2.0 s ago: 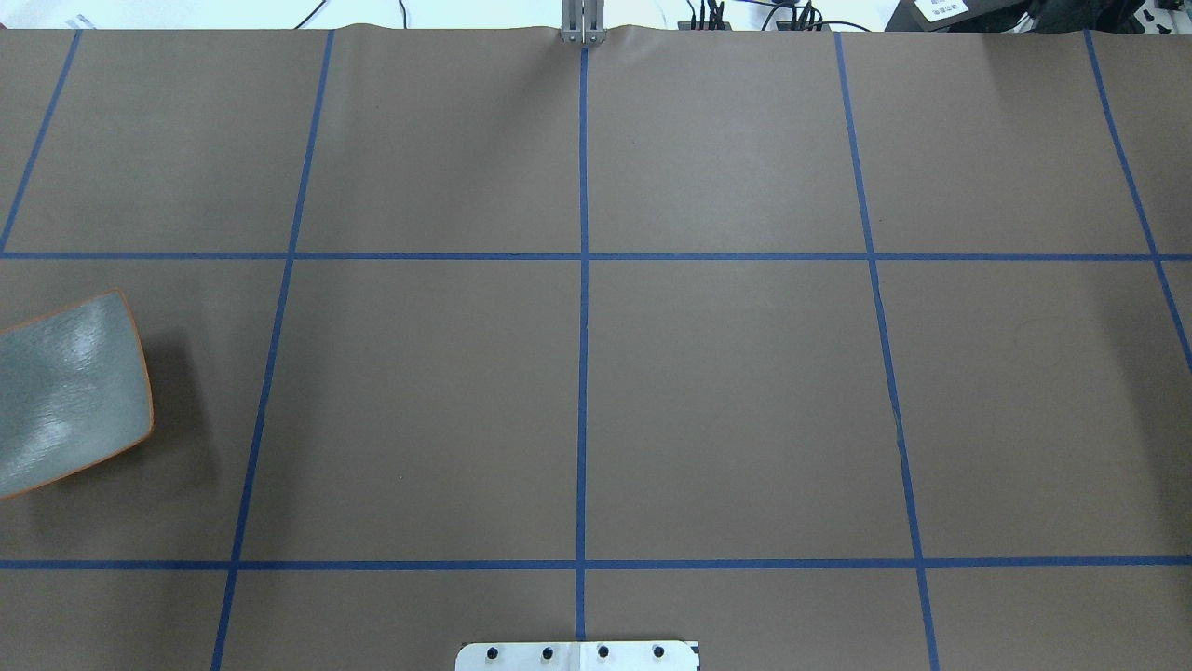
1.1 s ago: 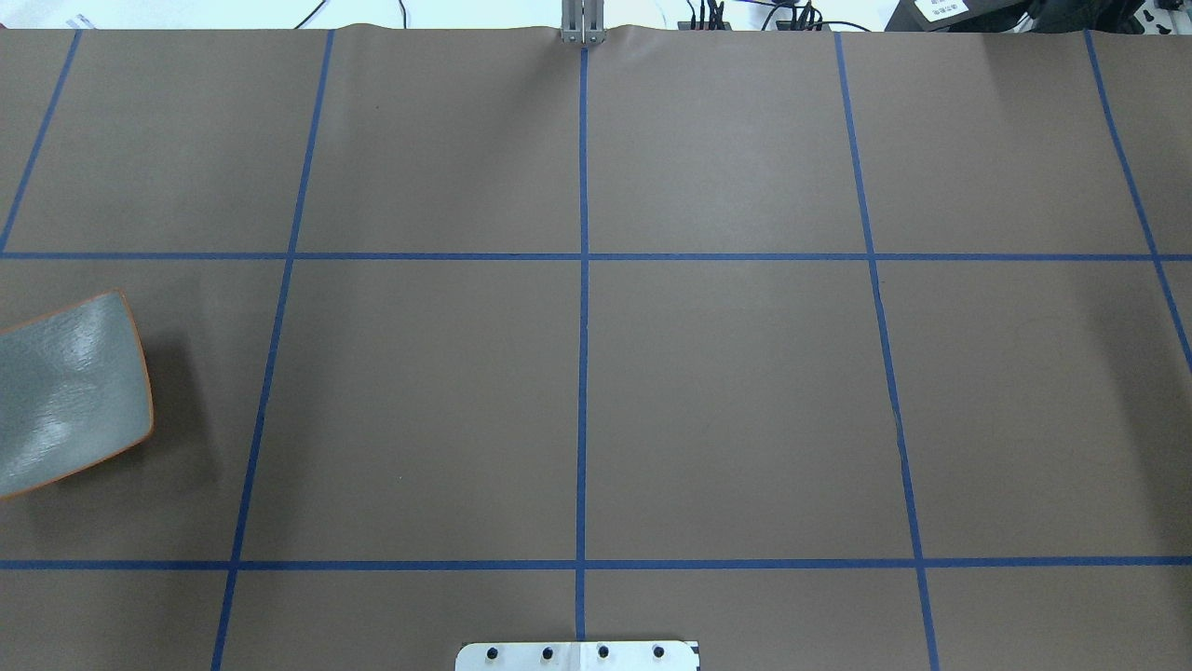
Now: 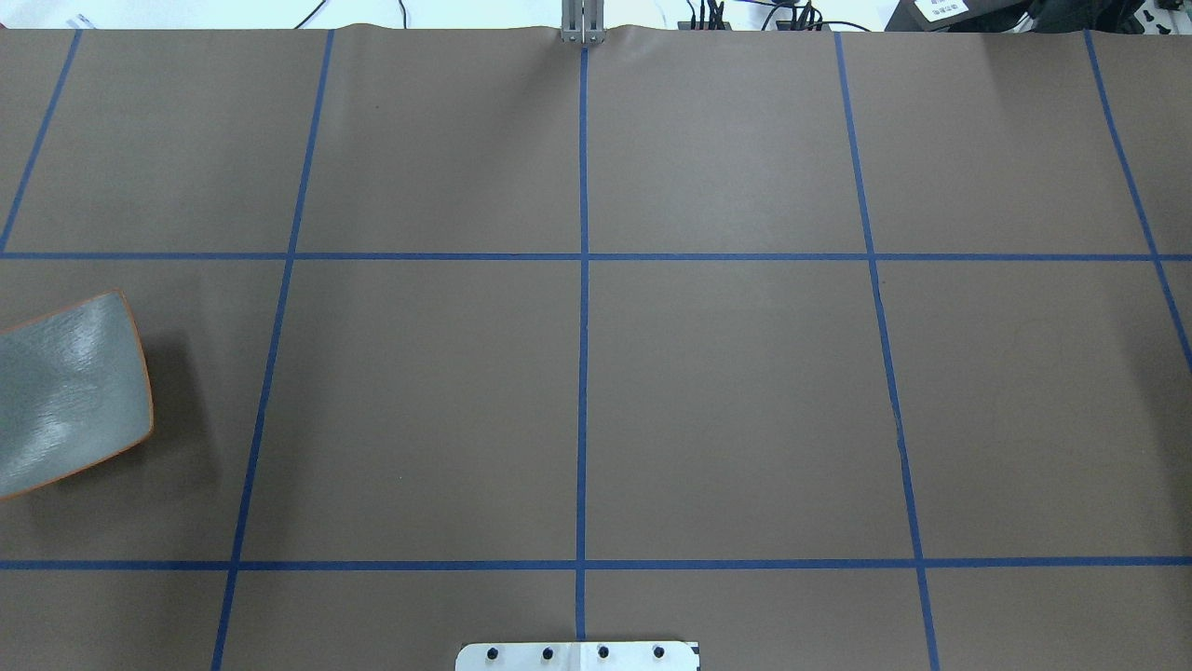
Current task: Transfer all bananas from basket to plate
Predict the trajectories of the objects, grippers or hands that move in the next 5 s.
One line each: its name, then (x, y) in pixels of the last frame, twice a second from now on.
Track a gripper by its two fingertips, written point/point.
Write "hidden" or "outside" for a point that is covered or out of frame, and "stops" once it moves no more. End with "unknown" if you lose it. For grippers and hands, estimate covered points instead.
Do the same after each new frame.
slender yellow banana: hidden hidden hidden hidden hidden hidden (1086, 128) (905, 151) (704, 183) (555, 207) (521, 220)
robot's left gripper: outside outside outside outside outside outside outside outside/(44, 114) (171, 133)/(229, 112) (288, 167)/(345, 129) (381, 201)/(437, 153)
robot's right gripper: outside outside outside outside outside outside (1106, 130)/(1135, 119) (885, 132)/(916, 128) (684, 170)/(715, 171) (533, 201)/(569, 201) (472, 210)/(510, 210)

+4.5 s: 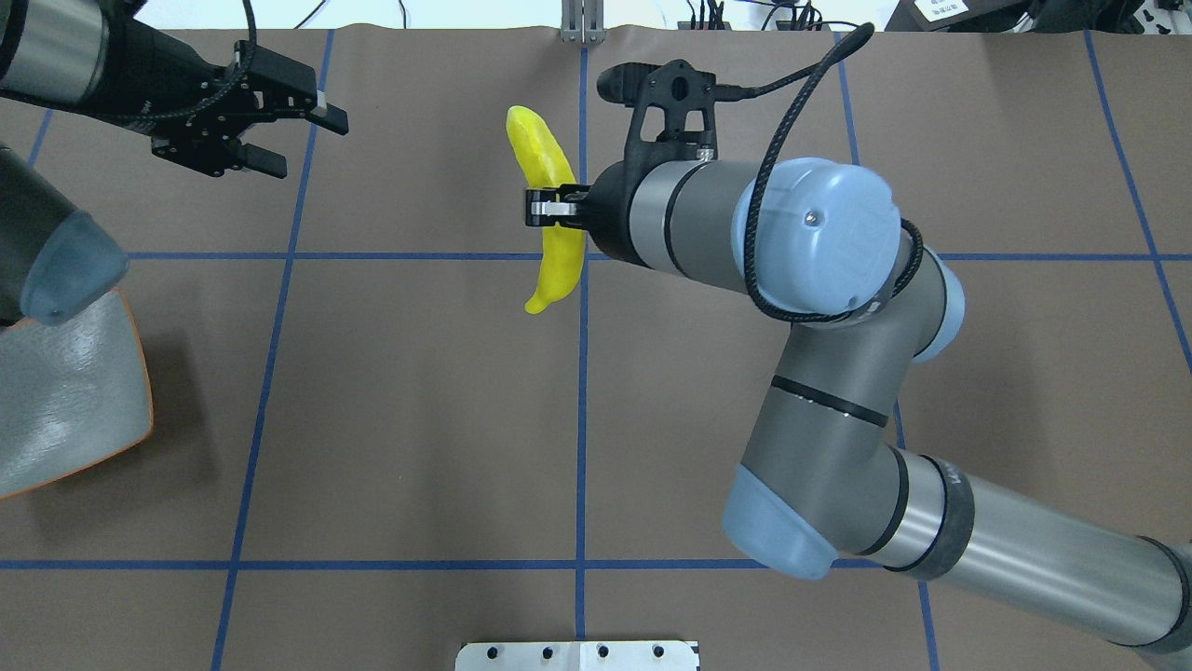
slender yellow banana: (553, 207) (520, 220) (487, 233) (455, 246) (460, 244) (462, 243) (389, 258) (238, 299) (86, 357) (52, 365) (67, 361)
robot's left gripper: (290, 168)/(346, 129) (382, 202)/(439, 154) (437, 216)/(495, 164) (456, 206)/(502, 164) (470, 199)/(493, 178) (464, 195)/(487, 173) (383, 218)/(403, 197) (218, 253)/(237, 234) (88, 322)/(111, 310) (45, 337)/(71, 330) (29, 327)/(68, 322)
robot's right gripper: (532, 201)/(567, 201) (472, 210)/(509, 210) (452, 222)/(490, 222) (434, 237)/(473, 236) (428, 233)/(466, 232) (467, 219)/(549, 219) (605, 176)/(680, 180) (782, 129)/(853, 128) (941, 128)/(1012, 110) (1077, 139)/(1143, 110) (1096, 142)/(1162, 112)

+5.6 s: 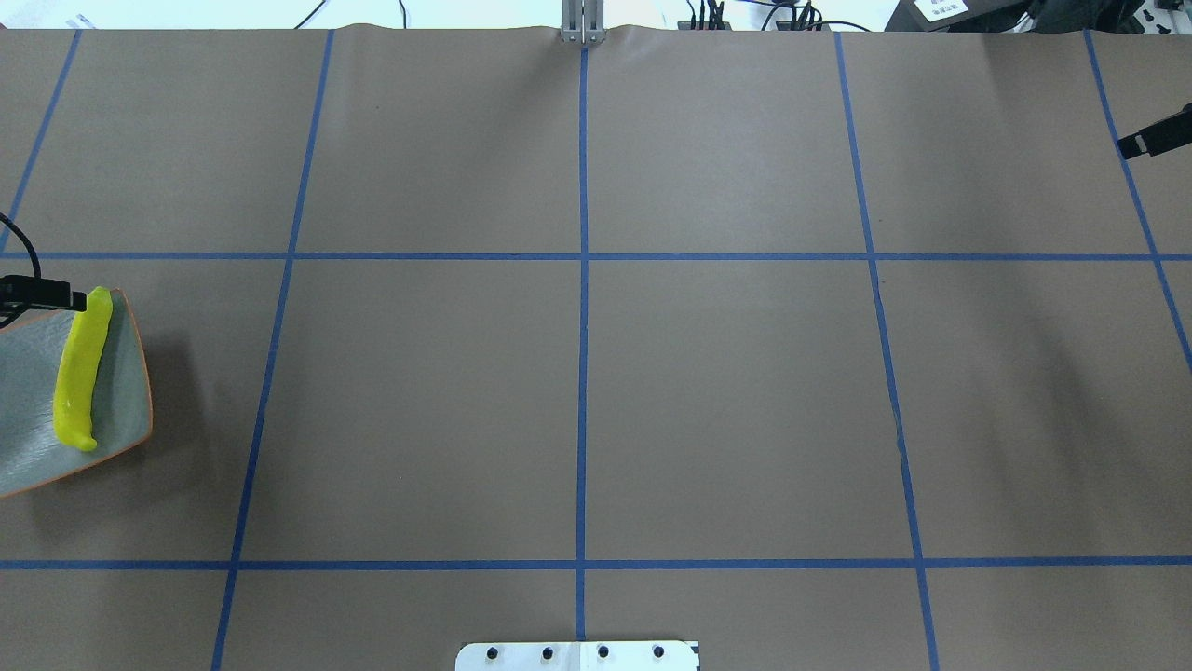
robot's left gripper: (13, 306)/(80, 302) (35, 293)/(99, 290) (42, 285)/(106, 284) (48, 278)/(111, 277) (50, 274)/(113, 276) stops
robot's right gripper: (1126, 150)/(1190, 120) outside outside outside outside outside outside outside outside outside outside

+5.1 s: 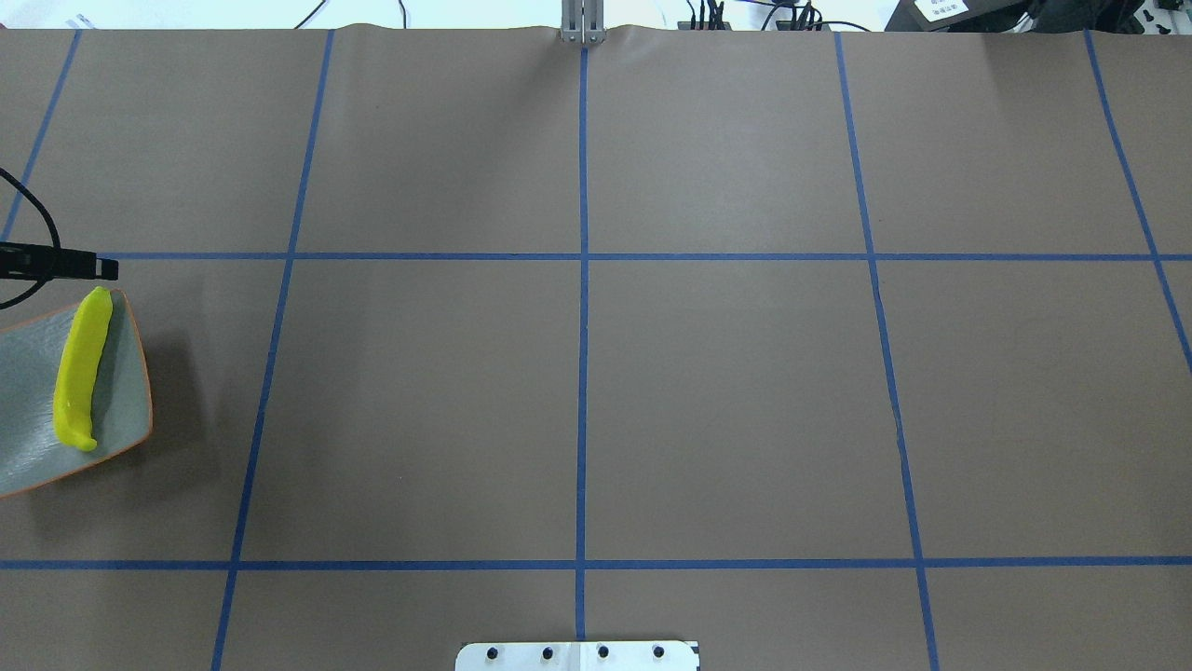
yellow banana with bent stem: hidden hidden hidden hidden hidden (685, 158) (634, 188) (571, 227) (560, 236) (557, 238) (501, 241)
robot's left gripper: (50, 267)/(114, 270) (61, 262)/(123, 266) (151, 220)/(208, 228) (282, 205)/(336, 204) (388, 203)/(443, 189) (455, 218)/(512, 200) (481, 245)/(539, 231) (491, 261)/(549, 250) (501, 278)/(558, 269) (537, 287)/(561, 285) (520, 292)/(542, 290)
robot's right gripper: outside outside outside outside (1060, 73)/(1081, 97) (779, 81)/(801, 110) (620, 141)/(646, 169) (568, 181)/(595, 208) (556, 186)/(583, 213) (552, 185)/(580, 212) (569, 128)/(629, 191)

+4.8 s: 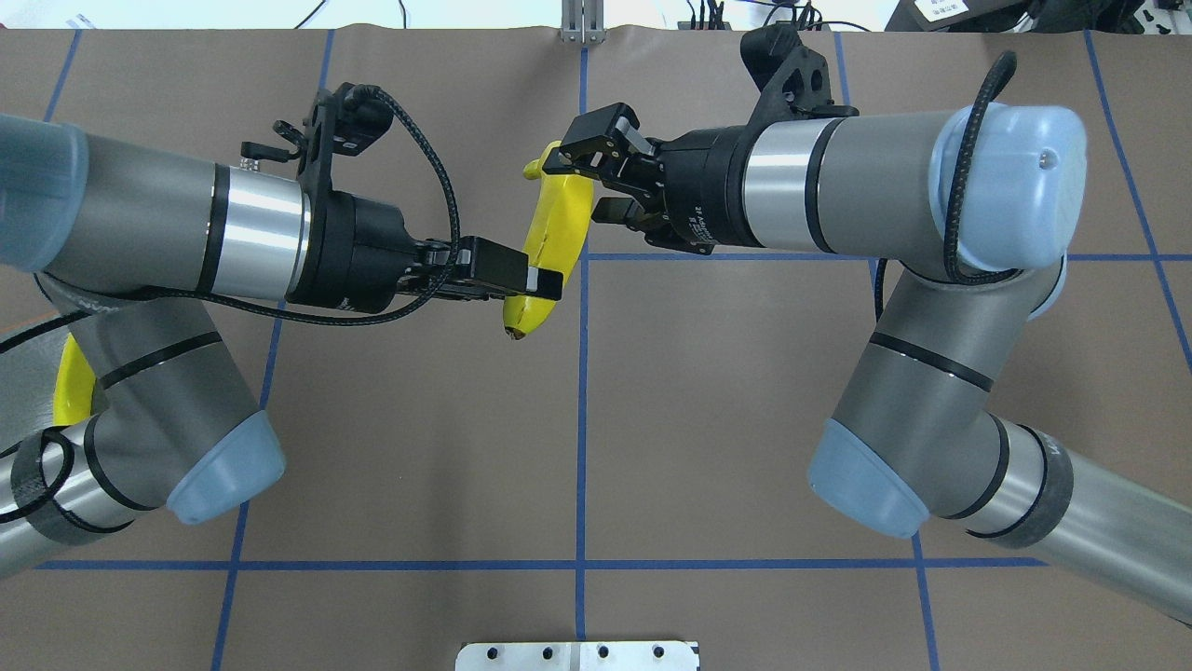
yellow banana with bent stem: (555, 239) (432, 243) (304, 249) (122, 265) (68, 297) (17, 330) (29, 351) (47, 384) stops
robot's left gripper: (533, 289)/(556, 287) (465, 301)/(486, 299) (284, 294)/(304, 293) (102, 316)/(124, 321) (9, 362)/(33, 373) outside outside/(5, 409) outside/(41, 399) (9, 350)/(58, 387) (16, 345)/(64, 381) (26, 336)/(74, 373)
robot's right gripper: (553, 163)/(594, 204) (631, 100)/(691, 164) (779, 115)/(844, 159) (947, 152)/(1018, 172) (1107, 189)/(1183, 188) (1160, 200)/outside (1166, 199)/outside outside outside outside outside

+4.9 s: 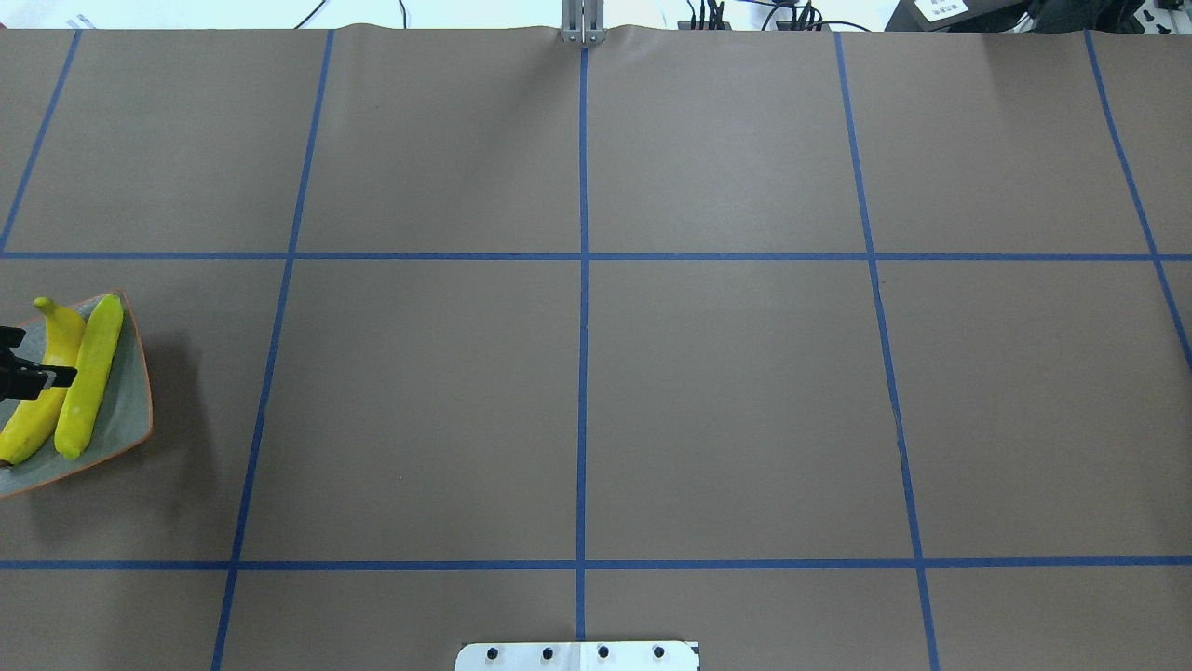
thick dark-tipped yellow banana: hidden hidden hidden hidden hidden hidden hidden (1027, 165) (816, 157) (683, 186) (578, 247)
robot's left gripper: (24, 338)/(72, 375) (31, 332)/(79, 369) (34, 329)/(81, 366) (33, 330)/(80, 367) (33, 331)/(80, 368) (67, 309)/(115, 342) (139, 261)/(187, 285) (302, 234)/(347, 247) (435, 244)/(482, 251) (481, 266)/(528, 277) (493, 283)/(539, 297)
robot's right gripper: outside outside outside outside outside outside outside (1013, 89)/(1042, 105) (815, 91)/(842, 113) (659, 122)/(687, 147) (579, 173)/(609, 197)

